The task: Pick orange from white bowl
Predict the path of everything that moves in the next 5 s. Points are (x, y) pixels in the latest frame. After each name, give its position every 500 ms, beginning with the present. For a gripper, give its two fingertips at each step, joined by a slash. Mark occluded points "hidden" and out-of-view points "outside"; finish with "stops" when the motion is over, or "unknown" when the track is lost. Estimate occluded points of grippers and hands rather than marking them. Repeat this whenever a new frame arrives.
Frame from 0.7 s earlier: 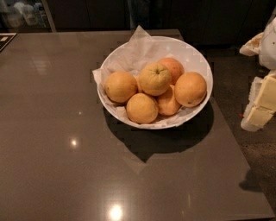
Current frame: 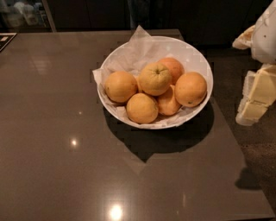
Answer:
yellowish orange: (155, 79) (155, 79) (155, 79) (155, 79) (155, 79) (155, 79) (155, 79) (155, 79) (155, 79) (155, 77) (156, 73)
white robot gripper with cream fingers: (242, 122)/(234, 45) (226, 115)/(211, 41) (210, 108)/(188, 38) (197, 105)/(177, 43) (184, 102)/(166, 48) (173, 100)/(157, 54) (166, 101)/(152, 60) (164, 99)/(153, 63) (162, 97)/(153, 65) (161, 94)/(154, 64) (162, 90)/(154, 59)

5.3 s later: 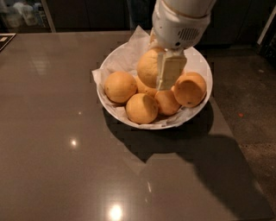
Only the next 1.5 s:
yellowish orange: (156, 68) (159, 69) (158, 76) (154, 85)
white robot gripper with cream fingers: (163, 88)/(154, 52) (165, 91)/(155, 51) (163, 100)/(152, 56) (157, 112)/(147, 63)

